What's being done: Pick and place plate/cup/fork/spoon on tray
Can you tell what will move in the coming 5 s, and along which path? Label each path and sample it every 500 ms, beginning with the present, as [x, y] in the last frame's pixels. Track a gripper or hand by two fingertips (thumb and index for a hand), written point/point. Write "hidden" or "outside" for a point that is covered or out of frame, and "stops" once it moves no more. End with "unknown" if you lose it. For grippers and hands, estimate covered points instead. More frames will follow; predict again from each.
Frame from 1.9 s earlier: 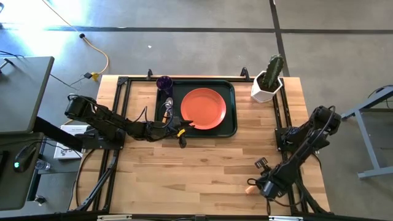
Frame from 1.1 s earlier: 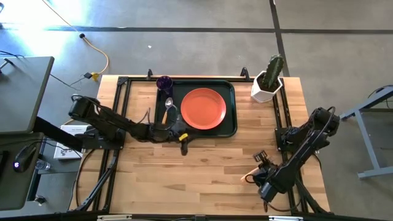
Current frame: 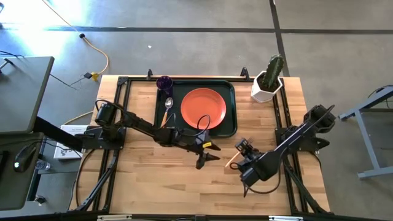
fork with wooden handle: [239, 153] [229, 149] [227, 146] [227, 145] [228, 143] [228, 142] [208, 130] [189, 118] [177, 112] stops
robot's left gripper: [220, 150]/[220, 158] [223, 152]/[222, 159] [224, 148]/[225, 155] [225, 148]/[225, 152] [225, 149]/[225, 151] [223, 147]/[223, 149] [205, 136]/[206, 137] [179, 117]/[181, 118] [174, 115]/[175, 116] [173, 118]/[176, 119] [176, 110]/[179, 112]
robot's right gripper: [243, 148]/[243, 148] [233, 144]/[233, 144] [232, 142]/[232, 142] [232, 142]/[232, 142] [232, 142]/[232, 142] [234, 147]/[232, 142] [242, 135]/[246, 127] [244, 137]/[249, 130] [243, 137]/[248, 130] [243, 137]/[247, 130] [243, 133]/[248, 127]

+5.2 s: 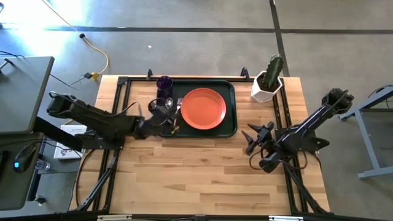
robot's left gripper: [176, 108]/[179, 111] [186, 122]/[187, 124] [166, 103]/[166, 103] [159, 109]/[159, 109] [156, 112]/[156, 112] [158, 112]/[158, 113] [157, 108]/[157, 108] [150, 110]/[150, 110] [152, 116]/[152, 116] [154, 120]/[154, 120] [155, 120]/[155, 120]
robot's right gripper: [242, 131]/[247, 125] [223, 140]/[225, 131] [237, 117]/[238, 108] [250, 128]/[248, 120] [249, 131]/[248, 123] [248, 125]/[248, 118] [247, 128]/[247, 121] [248, 130]/[248, 122] [249, 129]/[248, 121] [247, 121]/[248, 114] [247, 125]/[247, 118]

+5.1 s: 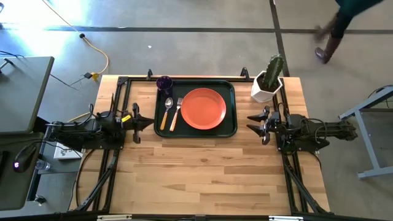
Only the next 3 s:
human hand: outside outside outside outside outside [3, 172]/[15, 160] [9, 161]/[21, 147]

